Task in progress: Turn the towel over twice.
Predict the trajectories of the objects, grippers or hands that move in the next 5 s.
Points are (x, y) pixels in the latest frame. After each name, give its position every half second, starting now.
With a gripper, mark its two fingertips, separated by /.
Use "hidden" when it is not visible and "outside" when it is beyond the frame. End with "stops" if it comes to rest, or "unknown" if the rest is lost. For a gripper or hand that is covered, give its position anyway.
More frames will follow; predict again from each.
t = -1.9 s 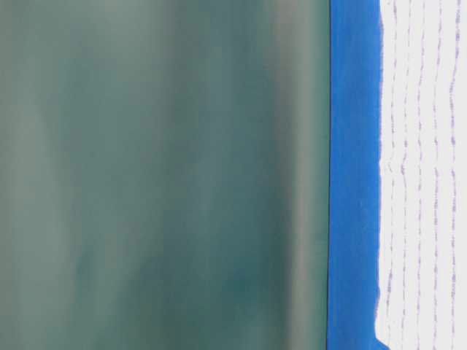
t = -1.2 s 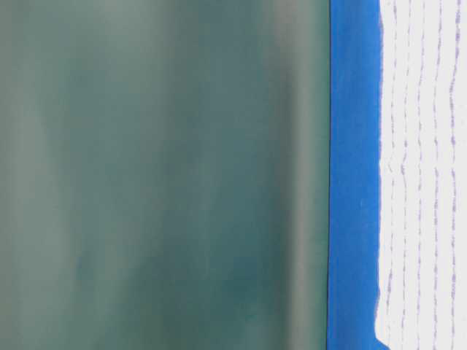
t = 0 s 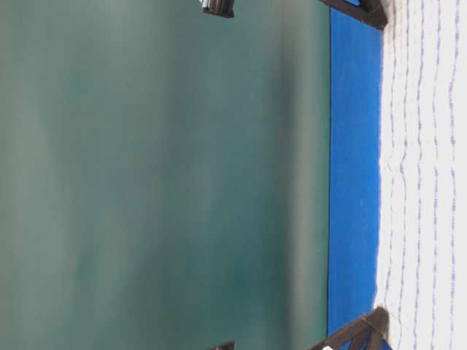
white towel with blue stripes: (434, 175) (431, 175) (391, 178) (321, 174) (268, 178) (264, 175) (321, 173) (395, 173) (412, 174) (426, 175) (429, 175)
left gripper: (387, 314)/(382, 308) (376, 309)/(371, 304) (286, 306)/(281, 301) (200, 292)/(195, 288) (138, 295)/(132, 292) (137, 301)/(131, 298) outside outside outside outside outside
right gripper: (387, 24)/(382, 29) (384, 23)/(379, 29) (312, 31)/(307, 36) (215, 46)/(211, 51) (155, 46)/(151, 51) (146, 39)/(142, 43) outside outside outside outside outside

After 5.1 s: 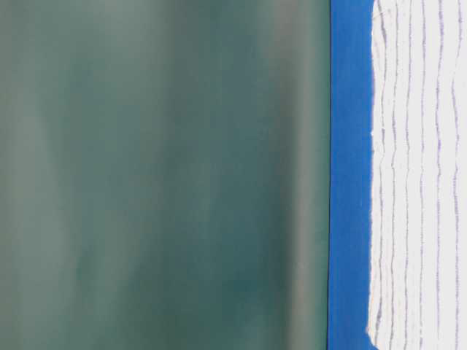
white towel with blue stripes: (429, 175) (429, 175) (429, 175) (429, 175) (429, 175) (428, 175) (386, 176) (344, 177) (294, 177) (249, 185) (247, 173)
left gripper: outside outside (250, 344)/(236, 338) (315, 333)/(309, 327) (365, 314)/(359, 307) (376, 302)/(370, 296) (312, 297)/(306, 292) (248, 293)/(242, 288) (182, 287)/(176, 283) (127, 287)/(121, 283) (138, 294)/(131, 290)
right gripper: outside outside (264, 1)/(257, 4) (326, 11)/(321, 16) (379, 23)/(373, 29) (380, 26)/(374, 31) (323, 34)/(317, 39) (266, 41)/(260, 47) (197, 53)/(193, 57) (159, 52)/(154, 57) (144, 34)/(139, 40)

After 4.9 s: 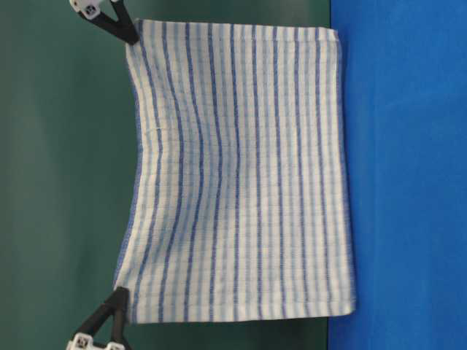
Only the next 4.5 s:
white towel with blue stripes: (239, 174) (276, 169) (328, 169) (389, 170) (427, 171) (430, 171) stops
left gripper: (128, 291)/(121, 287) (178, 306)/(171, 302) outside outside outside outside (305, 341)/(295, 329) (190, 349)/(180, 343) outside outside
right gripper: (138, 39)/(133, 44) (167, 15)/(162, 20) outside outside outside outside outside outside outside outside

